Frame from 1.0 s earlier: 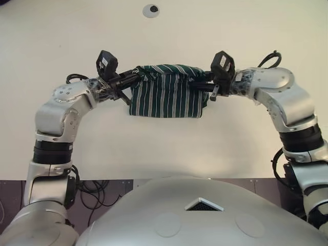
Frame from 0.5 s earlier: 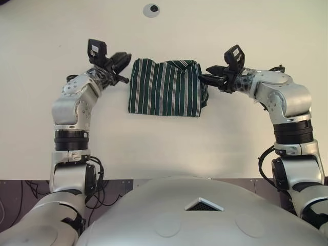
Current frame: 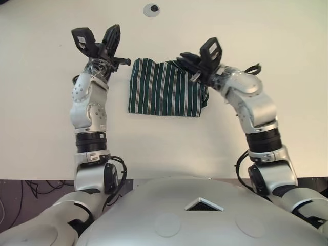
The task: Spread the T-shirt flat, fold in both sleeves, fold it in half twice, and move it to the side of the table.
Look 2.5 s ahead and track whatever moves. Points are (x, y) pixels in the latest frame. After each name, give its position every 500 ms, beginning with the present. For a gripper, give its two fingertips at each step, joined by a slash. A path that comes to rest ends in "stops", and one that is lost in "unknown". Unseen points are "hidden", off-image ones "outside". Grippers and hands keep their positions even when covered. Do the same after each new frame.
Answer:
green striped T-shirt: (168, 89) (168, 90) (261, 83) (280, 83) (283, 84) (283, 84)
left gripper: (116, 25)/(119, 25) (113, 21)/(116, 22) (105, 27)/(107, 27) (117, 40)/(119, 40) (107, 63)/(110, 64) (106, 66)/(108, 66)
right gripper: (177, 59)/(181, 54) (153, 83)/(156, 80) (258, 65)/(261, 64) (289, 34)/(292, 33) (289, 62)/(293, 62) (277, 62)/(280, 62)

